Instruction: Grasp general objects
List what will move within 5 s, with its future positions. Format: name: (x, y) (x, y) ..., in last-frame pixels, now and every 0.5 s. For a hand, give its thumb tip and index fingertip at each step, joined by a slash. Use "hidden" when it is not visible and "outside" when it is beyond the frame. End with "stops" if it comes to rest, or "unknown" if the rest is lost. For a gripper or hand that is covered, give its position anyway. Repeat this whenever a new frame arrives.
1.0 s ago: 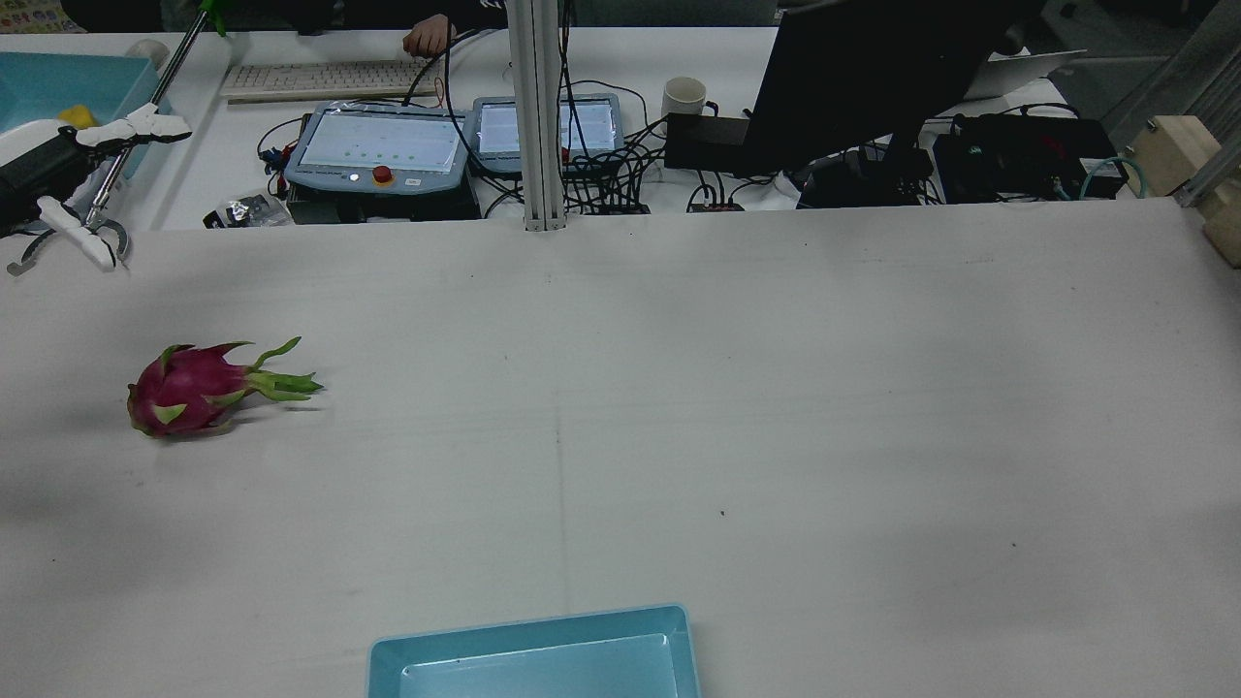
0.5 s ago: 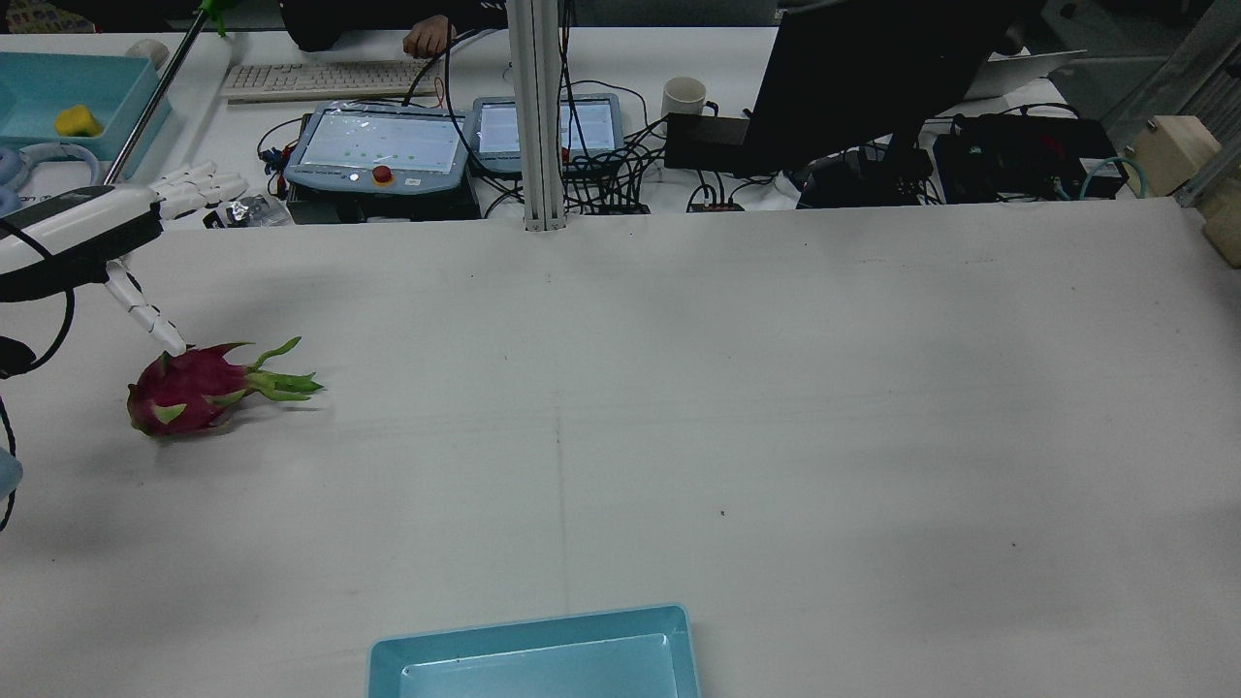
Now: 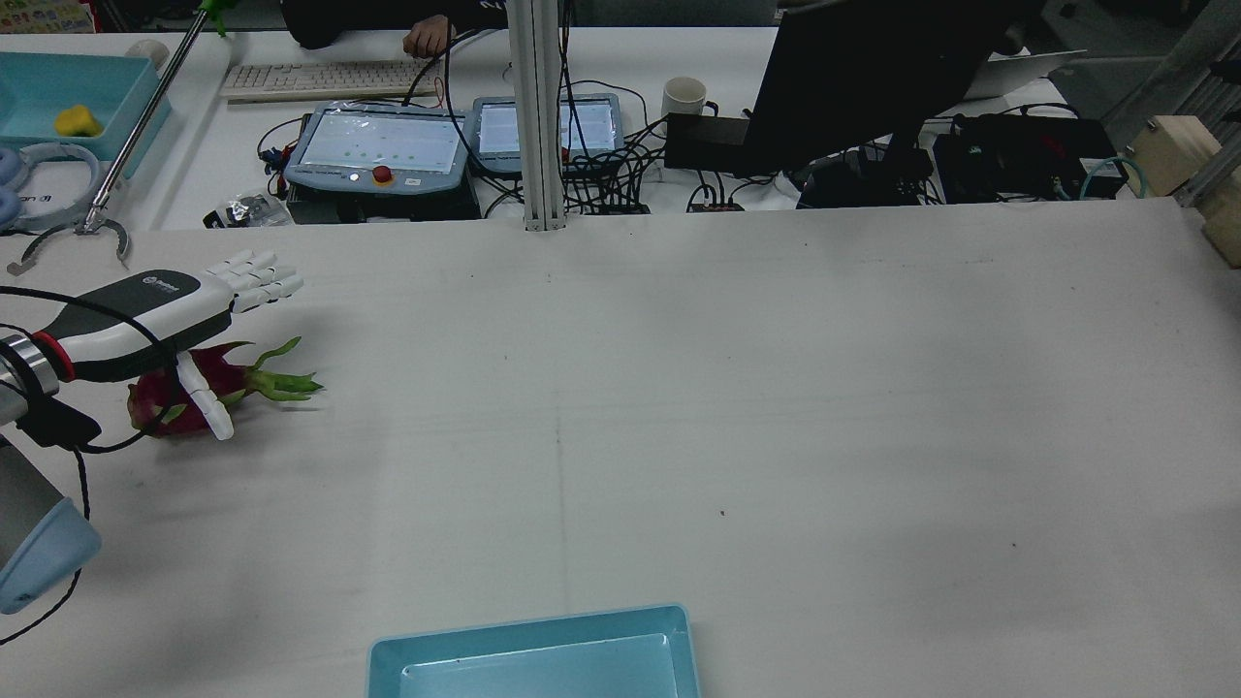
pink dragon fruit: (206, 390) (206, 390) (206, 391) (209, 394) (209, 396) (211, 394) (215, 387) (236, 380) (318, 401) (413, 444) (474, 539)
white five-fingered robot hand: (227, 434)/(302, 283) (207, 437)/(280, 290) (200, 435)/(263, 296) (219, 443)/(262, 313) (227, 447)/(250, 329) (219, 442)/(239, 339) (200, 428)/(240, 342) (211, 424)/(257, 339) (303, 448)/(344, 353) (399, 492)/(457, 385) (445, 594)/(532, 481)

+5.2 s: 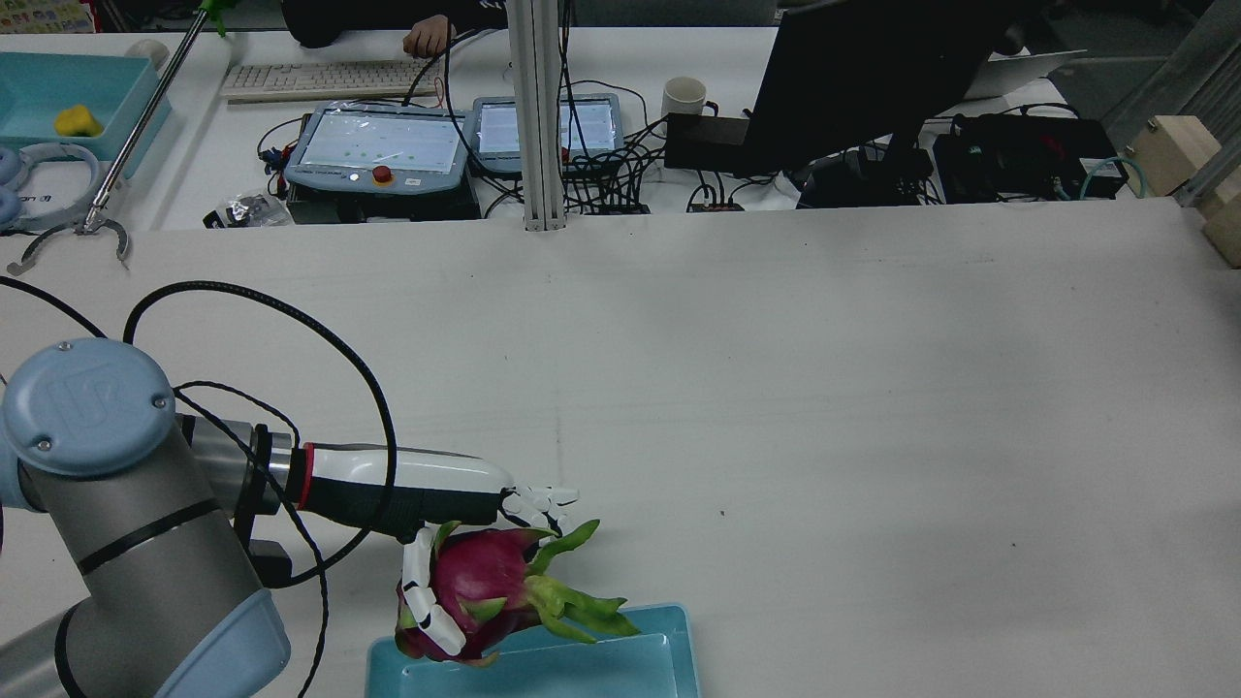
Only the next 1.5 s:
pink dragon fruit: (493, 591) (534, 679) (533, 694) (524, 696)
white five-fingered robot hand: (458, 650)/(555, 535) (465, 696)/(599, 643) (463, 696)/(615, 657) (469, 696)/(648, 653)

